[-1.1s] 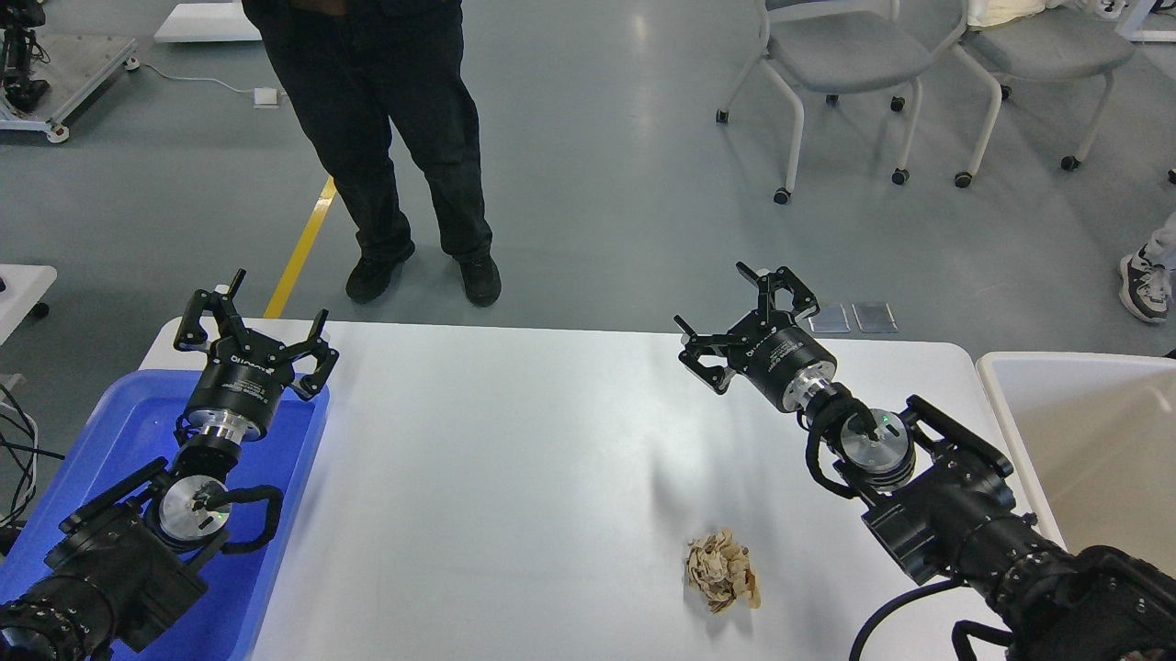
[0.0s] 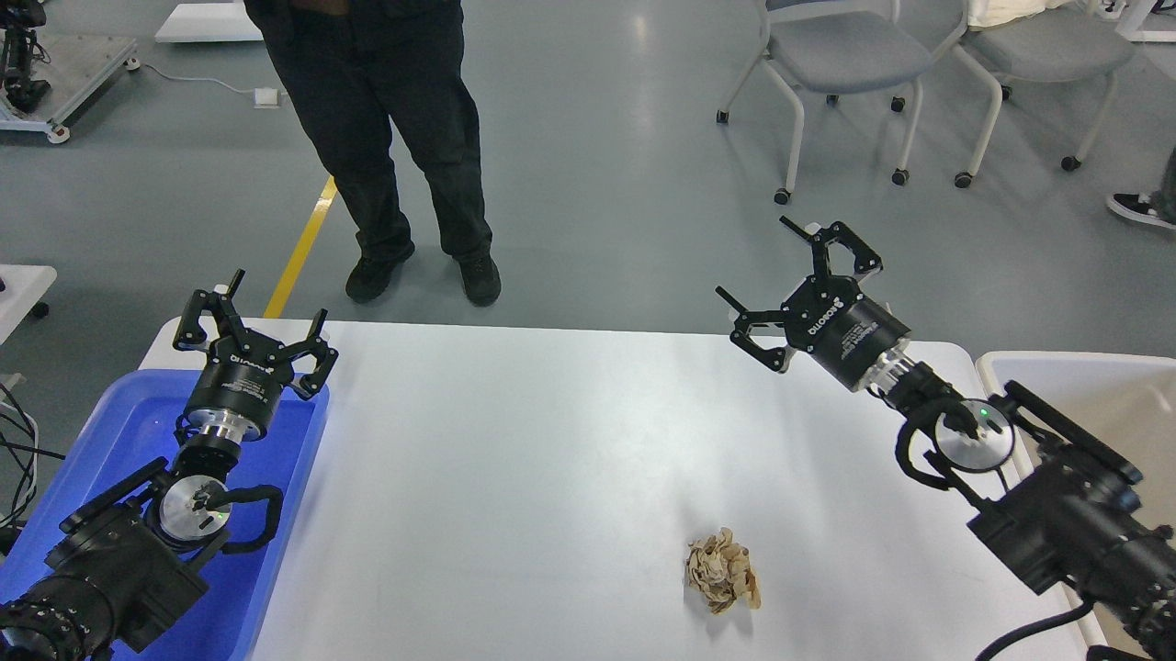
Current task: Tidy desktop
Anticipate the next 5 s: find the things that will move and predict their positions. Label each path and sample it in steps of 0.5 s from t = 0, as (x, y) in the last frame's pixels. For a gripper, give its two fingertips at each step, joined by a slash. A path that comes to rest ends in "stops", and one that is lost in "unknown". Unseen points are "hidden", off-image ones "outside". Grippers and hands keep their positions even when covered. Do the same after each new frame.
robot's right gripper: (786, 218)/(726, 280) (770, 217)/(731, 304) (711, 329)/(727, 388) (717, 434)/(761, 449) (726, 507)/(779, 506) (720, 505)/(776, 497) (689, 521)/(746, 519) (678, 541)/(735, 535) (669, 550)/(726, 546) (673, 546)/(697, 545) (685, 547)/(685, 547)

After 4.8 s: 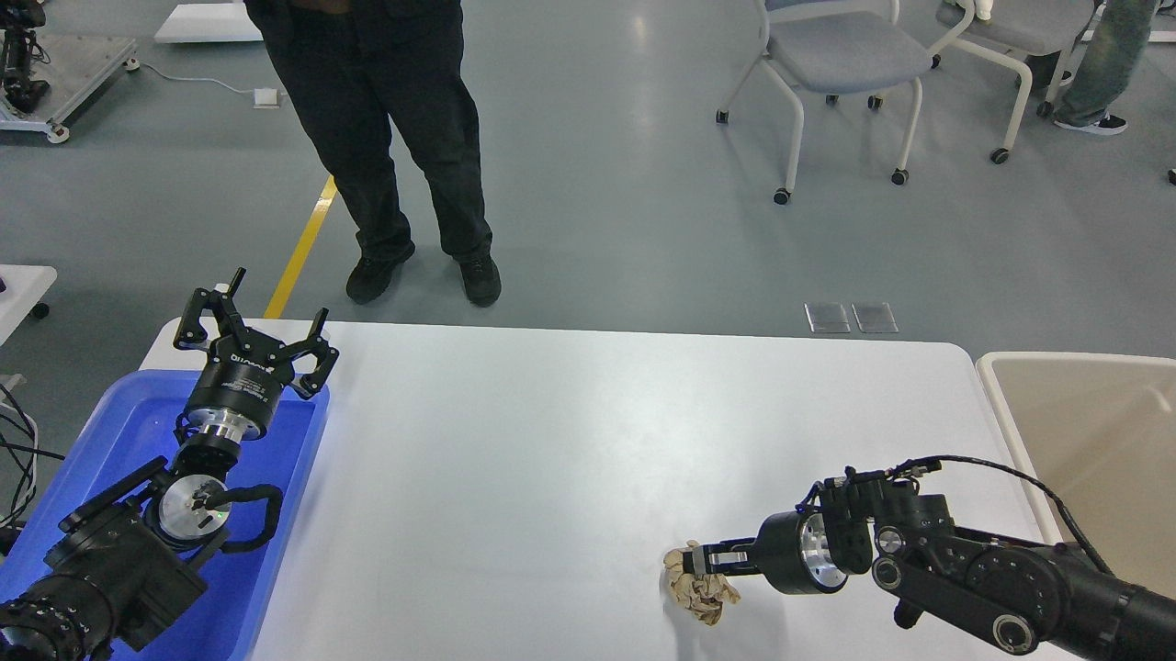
crumpled brown paper ball: (698, 584) (732, 551) (817, 443) (941, 358) (1109, 348) (1167, 406) (1145, 493) hidden hidden hidden hidden
robot's right gripper: (682, 548)/(682, 548) (702, 528)/(702, 528) (787, 406)/(787, 406) (916, 309)/(916, 309) (1158, 308)/(1158, 308) outside outside outside outside (1156, 261)/(1072, 309) (953, 189)/(875, 228)

